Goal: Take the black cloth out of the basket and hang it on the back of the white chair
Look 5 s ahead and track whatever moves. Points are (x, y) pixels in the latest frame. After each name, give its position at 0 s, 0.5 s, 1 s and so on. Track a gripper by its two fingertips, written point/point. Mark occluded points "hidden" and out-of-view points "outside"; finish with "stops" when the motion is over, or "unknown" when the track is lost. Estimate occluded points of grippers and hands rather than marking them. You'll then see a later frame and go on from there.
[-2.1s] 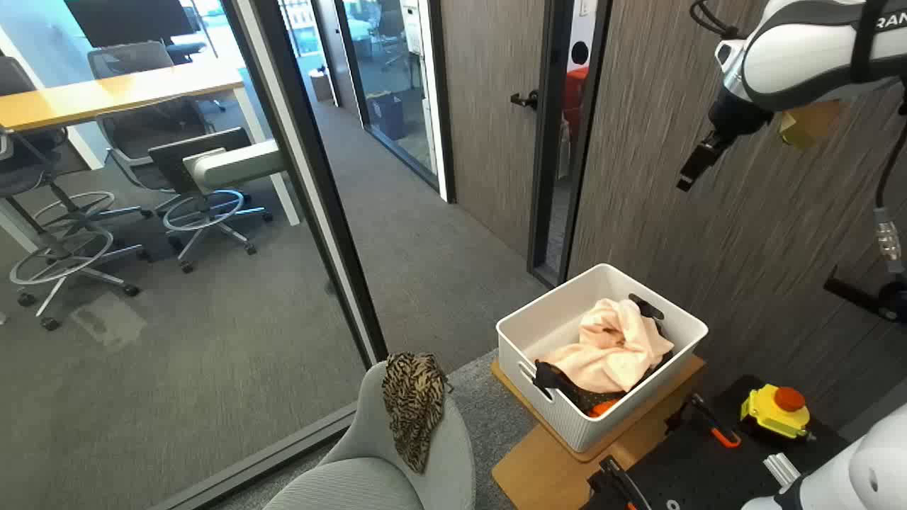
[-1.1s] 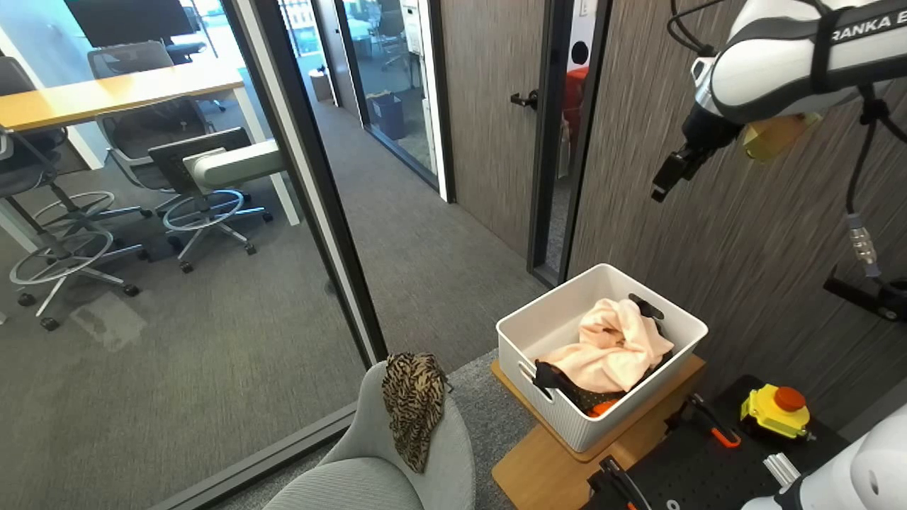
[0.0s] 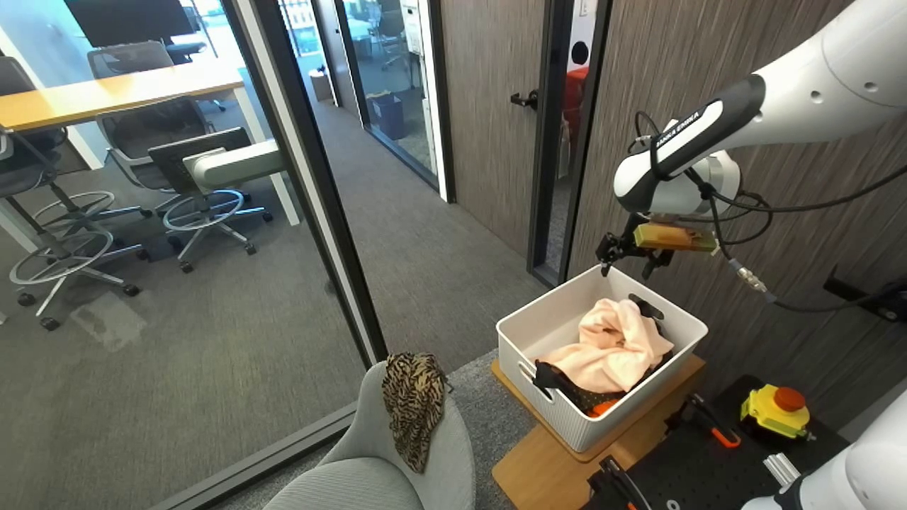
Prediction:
gripper: (643, 277)/(605, 275) (651, 291)/(612, 285) (653, 302)/(615, 291) (667, 313)/(630, 298) (675, 321)/(637, 306) (673, 325)/(635, 312) (663, 322)/(627, 310) (656, 314)/(619, 304) (661, 322)/(624, 313) (662, 332)/(626, 324) (646, 329)/(627, 324)

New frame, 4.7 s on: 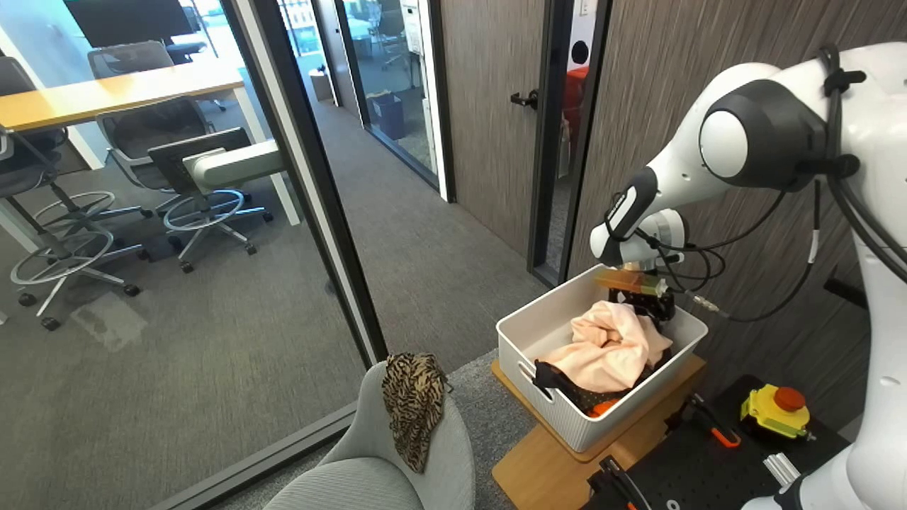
black cloth: (618, 354) (617, 353) (615, 351) (603, 341) (589, 329) (574, 318) (551, 300) (516, 266) (477, 244) (444, 243) (425, 257)
peach cloth: (607, 350) (607, 349) (605, 347) (592, 334) (580, 324) (568, 314) (545, 303) (520, 319) (508, 332) stops
dark olive dotted cloth: (595, 387) (595, 387) (595, 387) (598, 379) (596, 370) (594, 362) (589, 355) (584, 351) stops
gripper: (659, 332)/(626, 324) (640, 328)/(628, 325) (633, 324)/(628, 323) (605, 296)/(601, 296) (580, 272)/(576, 271) (551, 251)/(547, 251) (527, 221)/(524, 222) (500, 200)/(498, 202) (462, 185)/(461, 188) (418, 182)/(418, 185) (387, 184)/(388, 187)

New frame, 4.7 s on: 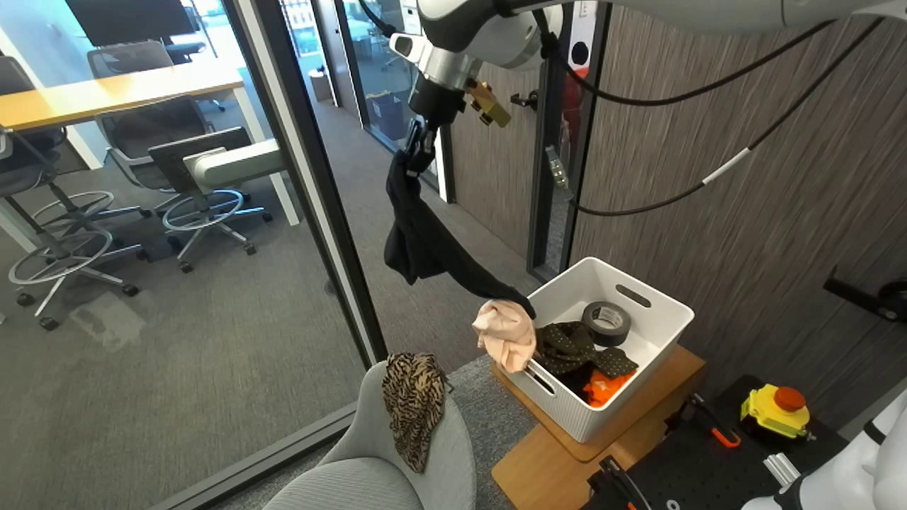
black cloth: (434, 245) (420, 263) (407, 281) (408, 305) (410, 330) (412, 353) (400, 377) (404, 397) (407, 403) (412, 408) (410, 432)
gripper: (406, 182)/(406, 185) (382, 184)/(383, 187) (380, 216)/(381, 219) (367, 285)/(369, 288) (367, 317)/(369, 320) (371, 328)/(374, 331) (371, 353)/(374, 356) (372, 380)/(375, 383) (383, 393)/(385, 396) (391, 405)/(393, 408) (385, 394)/(393, 403)

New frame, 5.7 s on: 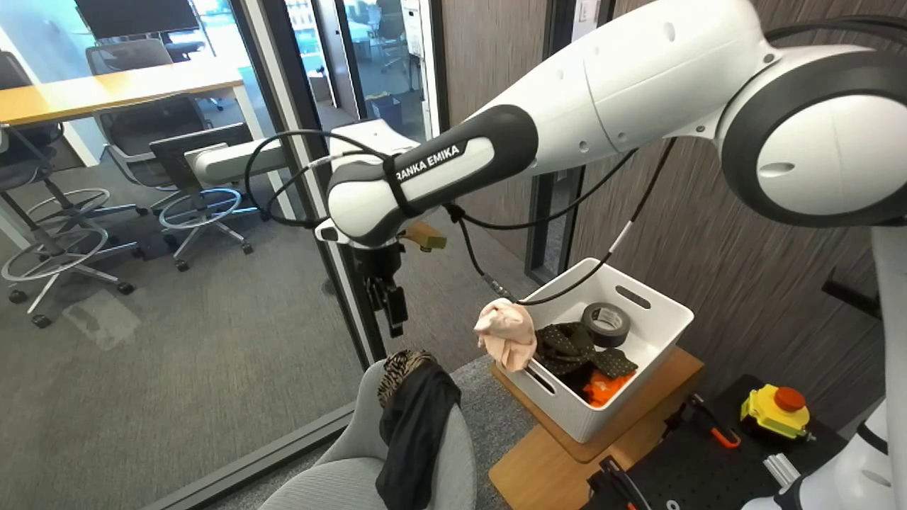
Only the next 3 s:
gripper: (379, 311)/(396, 335) (421, 211)/(430, 236) (485, 165)/(482, 195) (548, 142)/(527, 175) (623, 140)/(590, 173) (646, 176)/(609, 206) (662, 201)/(623, 231)

